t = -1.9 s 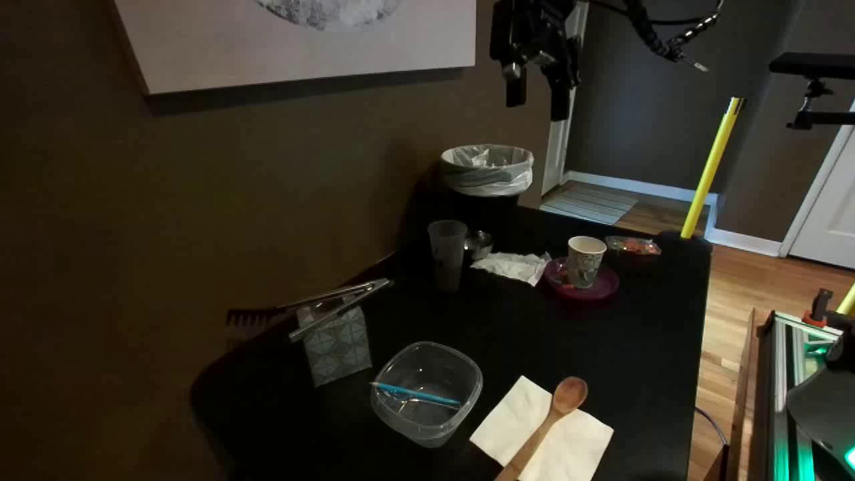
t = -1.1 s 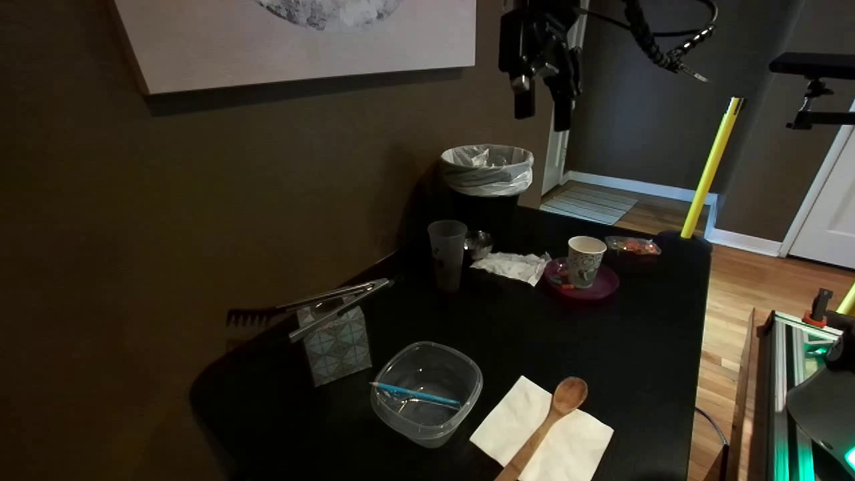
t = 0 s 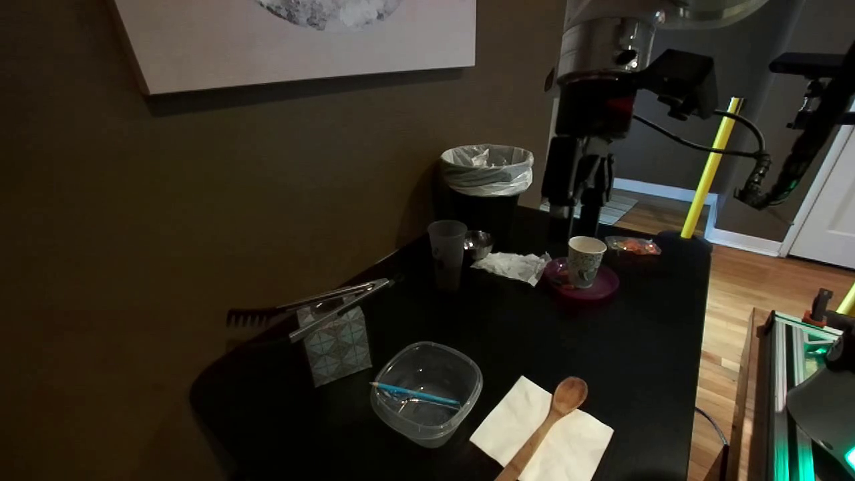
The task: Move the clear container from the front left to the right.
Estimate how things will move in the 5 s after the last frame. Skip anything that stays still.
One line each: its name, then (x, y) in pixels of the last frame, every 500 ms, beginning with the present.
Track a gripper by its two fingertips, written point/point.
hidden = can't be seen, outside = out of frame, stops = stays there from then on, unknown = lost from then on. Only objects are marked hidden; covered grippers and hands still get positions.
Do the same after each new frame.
gripper: (585, 237)/(560, 242) (594, 278)/(577, 298) (587, 369)/(575, 414) (589, 393)/(580, 446) (576, 446)/outside outside outside outside outside outside (510, 427)/(508, 427)

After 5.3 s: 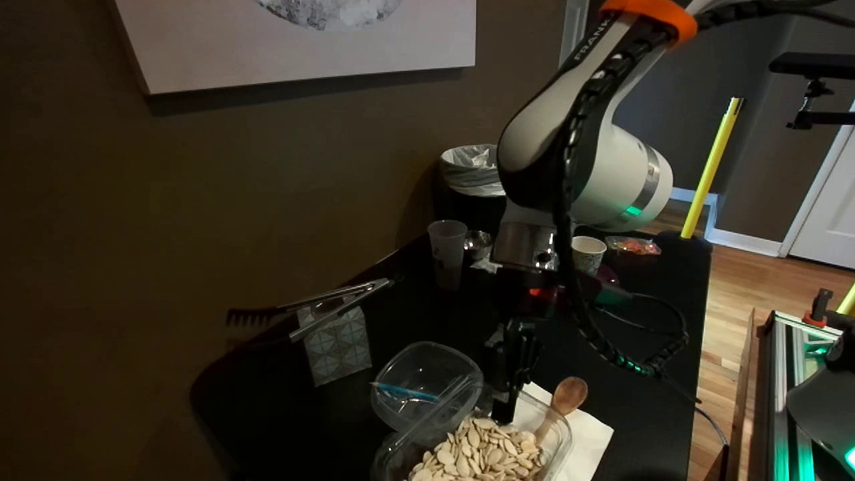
clear container of pumpkin seeds: (472, 449) (452, 377) (433, 304) (418, 235) (452, 209) (482, 191) (495, 204) (508, 218) (514, 235) (510, 254) (501, 254)
gripper: (504, 419)/(502, 420) (452, 324)/(450, 323) (455, 243)/(453, 242) (456, 240)/(454, 239) (483, 206)/(481, 205) (522, 199)/(521, 198) (555, 225)/(553, 224) (556, 224)/(554, 223) (552, 241)/(550, 240) (542, 258)/(541, 257) (534, 262)/(532, 261)

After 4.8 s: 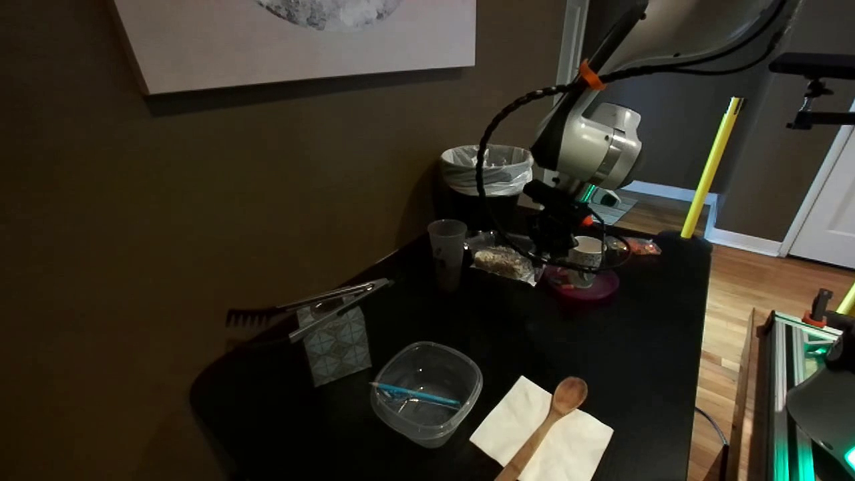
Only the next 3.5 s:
gripper: (535, 261)/(534, 260) (527, 257)/(526, 256) (525, 255)/(524, 254) (523, 255)/(522, 254) (520, 252)/(519, 251) (526, 258)/(524, 257) (533, 256)/(516, 246) (549, 238)/(518, 224)

